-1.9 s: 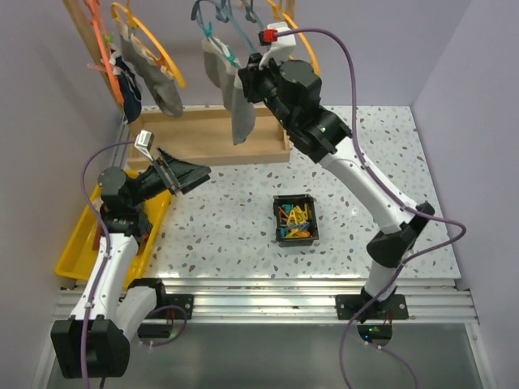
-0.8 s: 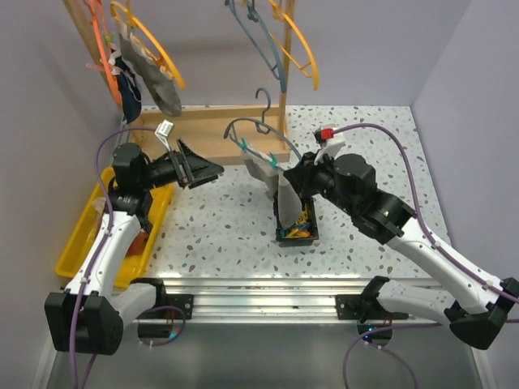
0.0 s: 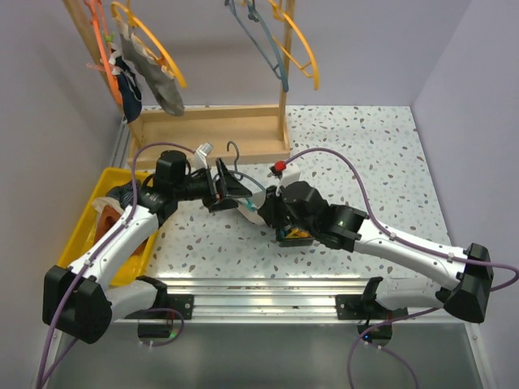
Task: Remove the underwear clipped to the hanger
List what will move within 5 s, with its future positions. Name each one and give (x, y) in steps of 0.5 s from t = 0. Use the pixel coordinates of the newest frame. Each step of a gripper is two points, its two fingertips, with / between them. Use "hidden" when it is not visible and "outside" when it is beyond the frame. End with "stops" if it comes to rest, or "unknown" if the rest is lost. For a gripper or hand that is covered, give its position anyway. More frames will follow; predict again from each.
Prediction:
blue-grey hanger: (242, 178) (246, 173) (251, 164) (256, 156) (253, 154) (252, 155) (255, 154) (281, 148) (342, 137) (400, 127) (401, 128)
grey underwear with cream waistband: (255, 211) (257, 208) (260, 200) (262, 192) (255, 192) (254, 196) (259, 207) (280, 207) (332, 201) (380, 197) (370, 203)
teal clothespin: hidden hidden hidden (228, 154) (220, 151) (216, 152) hidden hidden hidden (287, 208) (289, 211)
teal clothespin: (250, 204) (253, 197) (257, 187) (260, 178) (256, 178) (254, 181) (257, 181) (282, 174) (339, 165) (392, 157) (393, 159)
robot's left gripper: (238, 204)/(251, 193) (236, 204)/(247, 196) (228, 187)/(245, 174) (213, 175)/(233, 161) (204, 162)/(227, 146) (212, 167)/(226, 157) (218, 162)/(221, 159) (229, 182)/(232, 180) (264, 195)/(267, 195) (293, 203)/(297, 204) (279, 187)/(304, 191)
robot's right gripper: (259, 211)/(263, 209) (261, 206)/(265, 206) (264, 199)/(267, 201) (270, 191)/(272, 192) (267, 193)/(269, 194) (266, 195)/(268, 196) (268, 196)/(270, 196) (280, 177)/(283, 178) (359, 166)/(362, 167) (397, 175)/(400, 177) (400, 177)/(403, 178)

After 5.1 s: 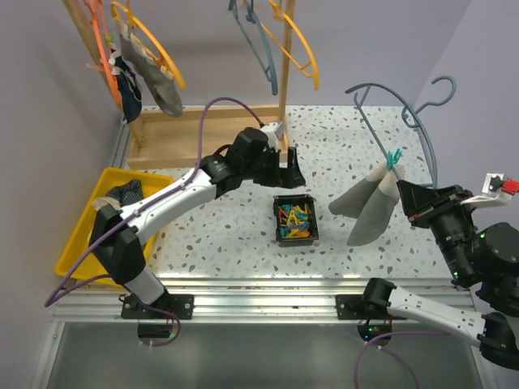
blue-grey hanger: (401, 128) (367, 146) (338, 159) (335, 159) (337, 160) (340, 161) (353, 177) (374, 184) (389, 161) (406, 133) (377, 99)
grey underwear with cream waistband: (368, 203) (359, 213) (330, 223) (331, 222) (331, 223) (331, 224) (333, 228) (338, 234) stops
teal clothespin: (393, 159) (360, 176) (331, 189) (329, 190) (331, 192) (332, 193) (340, 181) (315, 190) (292, 211) (294, 216) (294, 216)
robot's left gripper: (279, 179)/(304, 182) (306, 170)/(330, 167) (317, 183)/(342, 179) (327, 185)/(337, 183) (332, 184)/(333, 184) (334, 182)/(335, 182) (346, 167)/(346, 167) (315, 182)/(316, 182) (287, 199)/(293, 200) (277, 195)/(303, 199) (248, 155)/(273, 158)
robot's right gripper: (399, 178)/(402, 180) (352, 202)/(356, 202) (336, 202)/(339, 202) (333, 201)/(337, 201) (336, 202)/(340, 202) (341, 205)/(345, 206) (346, 221)/(350, 223) (372, 221)/(376, 223) (376, 210)/(380, 212) (396, 177)/(400, 178) (431, 168)/(434, 168)

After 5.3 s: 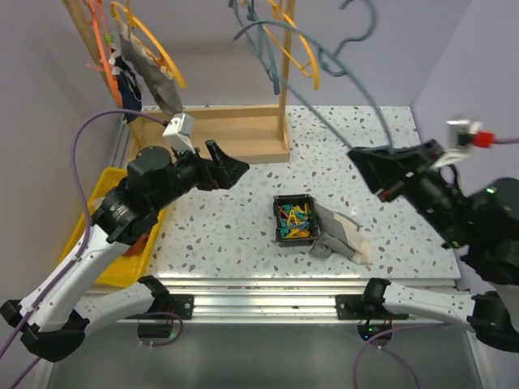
blue-grey hanger: (324, 69) (291, 52) (257, 34) (230, 21) (233, 26) (238, 30) (249, 40) stops
grey underwear with cream waistband: (340, 235) (340, 235) (340, 235) (340, 235) (340, 235) (340, 235) (340, 235) (340, 235) (340, 235) (338, 236) (336, 219)
robot's left gripper: (222, 164)/(247, 164) (184, 181)/(208, 178) (175, 195)/(198, 191) (171, 200)/(194, 195) (170, 200)/(193, 195) (171, 199)/(195, 194) (178, 192)/(203, 187) (201, 188)/(227, 184) (205, 187)/(230, 183) (203, 192)/(228, 189) (200, 193)/(225, 189)
robot's right gripper: (346, 147)/(349, 145) (263, 131)/(268, 129) (227, 93)/(231, 92) (244, 55)/(249, 55) (244, 61)/(248, 61) (240, 70)/(257, 71) (293, 159)/(325, 152) (331, 226)/(362, 232) (333, 225)/(356, 245) (327, 230)/(344, 253) (337, 237)/(337, 238)

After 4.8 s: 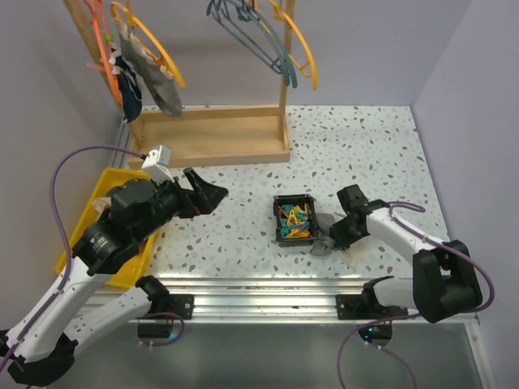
grey underwear with cream waistband: (335, 237) (337, 180) (295, 178) (266, 189) (263, 191) (259, 192) (257, 200) (232, 206) (171, 193) (147, 194) (139, 198)
robot's left gripper: (202, 192)/(226, 189) (194, 193)/(219, 190) (213, 189)/(238, 197) (250, 199)/(266, 219) (235, 180)/(260, 199) (243, 184)/(264, 206) (250, 198)/(252, 201) (226, 210)/(229, 211) (161, 187)/(164, 187) (111, 191)/(141, 178) (131, 170)/(156, 152)
robot's right gripper: (332, 240)/(335, 244) (354, 184)/(354, 184) (300, 180)/(301, 180) (269, 192)/(269, 193) (254, 197)/(255, 197) (249, 193)/(250, 194) (250, 192)/(250, 193) (279, 160)/(291, 177) (278, 176)/(292, 191) (281, 193)/(297, 203) (271, 189)/(288, 187)

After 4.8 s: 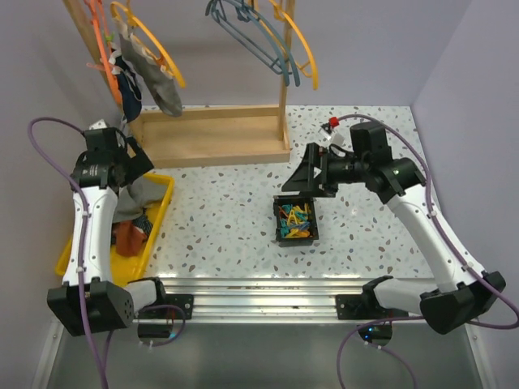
yellow-orange hanger: (148, 42) (148, 42) (148, 42) (148, 42) (148, 42) (148, 41) (149, 40) (170, 31) (197, 29) stops
grey underwear with printed waistband: (152, 71) (152, 71) (152, 71) (152, 71) (152, 71) (151, 71) (152, 71) (176, 71) (203, 69) (208, 68) (203, 67)
orange clothespin: (161, 62) (161, 62) (161, 62) (161, 62) (161, 62) (160, 62) (161, 61) (181, 52) (203, 51) (209, 50) (209, 51)
grey clothespin: (130, 31) (130, 31) (130, 31) (130, 31) (130, 31) (130, 30) (132, 29) (159, 32) (189, 35) (195, 30) (190, 25)
robot's left gripper: (119, 183)/(147, 166) (150, 166)/(170, 149) (159, 181)/(179, 166) (159, 193)/(180, 177) (162, 199)/(183, 184) (163, 200)/(183, 185) (163, 202)/(184, 187) (163, 200)/(184, 184) (164, 197)/(185, 181) stops
robot's right gripper: (282, 189)/(299, 194) (243, 183)/(264, 169) (203, 132)/(229, 115) (164, 101)/(192, 82) (160, 88)/(189, 70) (159, 77)/(179, 66) (170, 76)/(174, 73) (190, 57)/(195, 55) (220, 63)/(225, 62) (213, 91)/(239, 77) (207, 72)/(235, 61)

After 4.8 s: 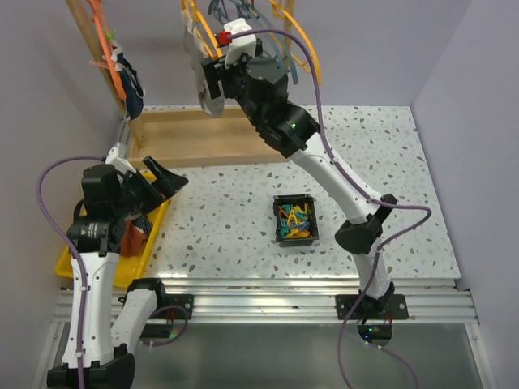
yellow-orange hanger: (201, 28) (200, 28) (200, 26) (204, 22) (211, 28) (228, 59) (257, 123) (280, 183) (264, 212) (266, 215) (267, 195)
grey underwear with printed waistband: (204, 68) (202, 66) (201, 63) (204, 65) (214, 79) (233, 112) (266, 176) (293, 236) (281, 259) (280, 261) (281, 232)
orange clothespin: (208, 50) (210, 54) (212, 54) (213, 44) (220, 48) (241, 80) (279, 143) (309, 200) (300, 222) (309, 221) (305, 180)
grey clothespin: (191, 25) (188, 25) (187, 22) (189, 25) (197, 36) (212, 71) (236, 142) (254, 209) (237, 244) (236, 250) (240, 226)
robot's left gripper: (165, 195)/(186, 180) (166, 193)/(186, 179) (166, 194)/(187, 180) (165, 194)/(186, 180) (165, 193)/(186, 178) (163, 179)/(185, 163) (173, 154)/(195, 147) (222, 172)/(235, 192) (240, 205)/(236, 231) (237, 232)/(236, 233) (240, 206)/(241, 207)
robot's right gripper: (209, 69)/(238, 57) (208, 77)/(230, 68) (219, 67)/(223, 65) (216, 55)/(221, 53) (218, 30)/(223, 29) (248, 65)/(253, 63) (284, 127)/(288, 125) (320, 200)/(323, 197) (311, 211)/(313, 208) (319, 211)/(320, 207) (325, 181)/(353, 180)

